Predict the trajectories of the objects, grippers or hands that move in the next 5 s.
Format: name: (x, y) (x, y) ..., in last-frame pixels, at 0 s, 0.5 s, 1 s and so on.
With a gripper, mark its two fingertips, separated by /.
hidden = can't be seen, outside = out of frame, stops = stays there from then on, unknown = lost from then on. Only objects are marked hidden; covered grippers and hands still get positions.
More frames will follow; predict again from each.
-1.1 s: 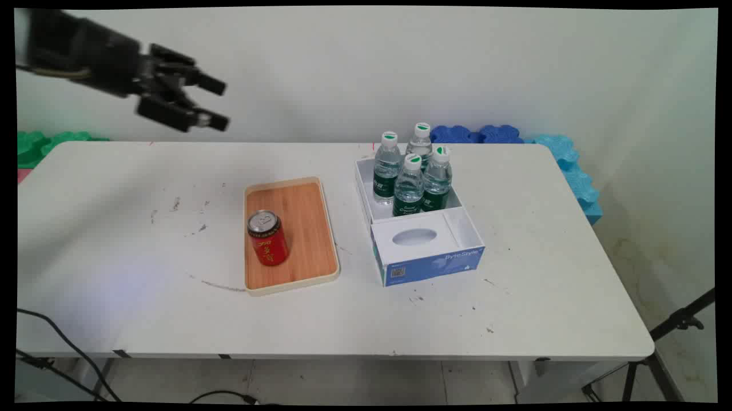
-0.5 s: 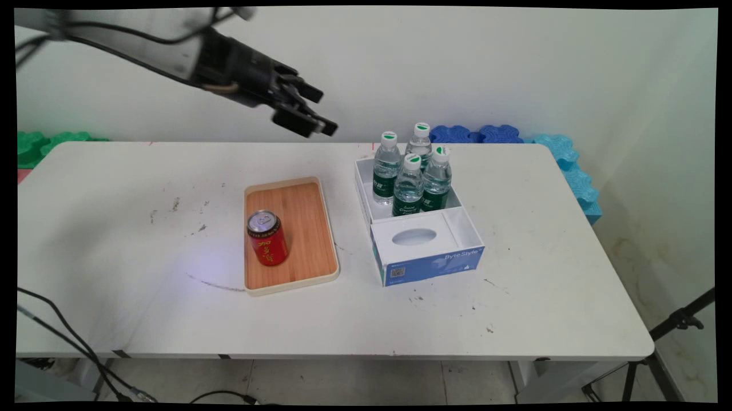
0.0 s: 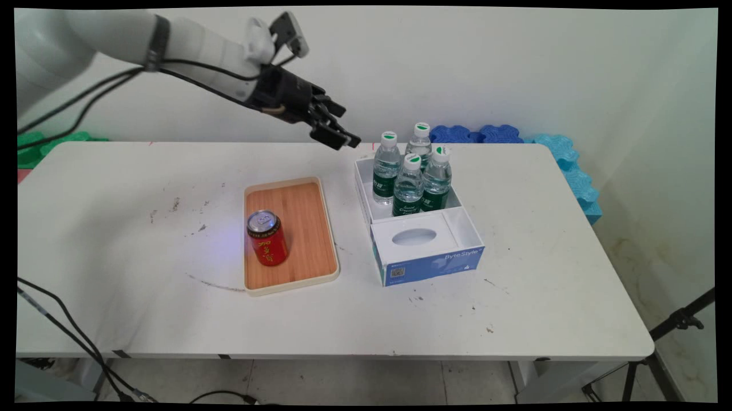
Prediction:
clear water bottle with green label: (387, 169) (387, 169) (387, 168) (389, 166) (390, 167) (390, 169) (390, 170) (390, 168) (389, 164) (381, 146) (355, 123)
black robot gripper: (358, 143)/(344, 112) (369, 154)/(355, 127) (378, 164)/(366, 139) (386, 171)/(375, 146) (389, 174)/(379, 150) (392, 177)/(382, 154) (394, 179)/(385, 158) (396, 177)/(388, 158) (395, 173)/(387, 155) (387, 155)/(380, 137) (360, 132)/(354, 113)

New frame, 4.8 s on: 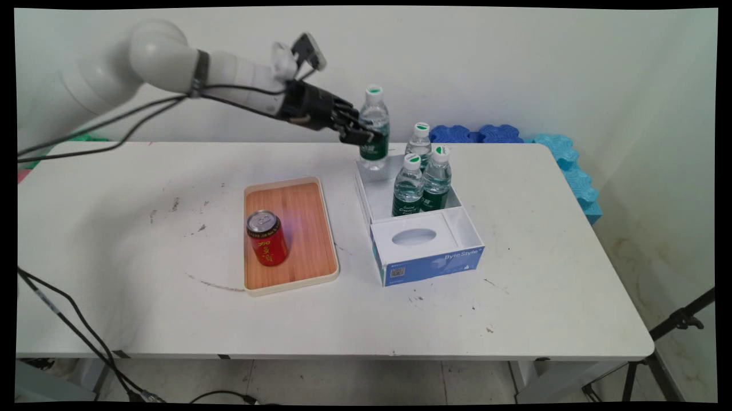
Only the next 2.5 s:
clear water bottle with green label: (374, 129) (327, 114) (290, 121) (277, 139) (279, 160) (284, 169)
black robot gripper: (380, 138)/(373, 120) (330, 123)/(326, 104) (291, 132)/(287, 112) (277, 150)/(275, 130) (280, 169)/(276, 150) (286, 178)/(280, 160)

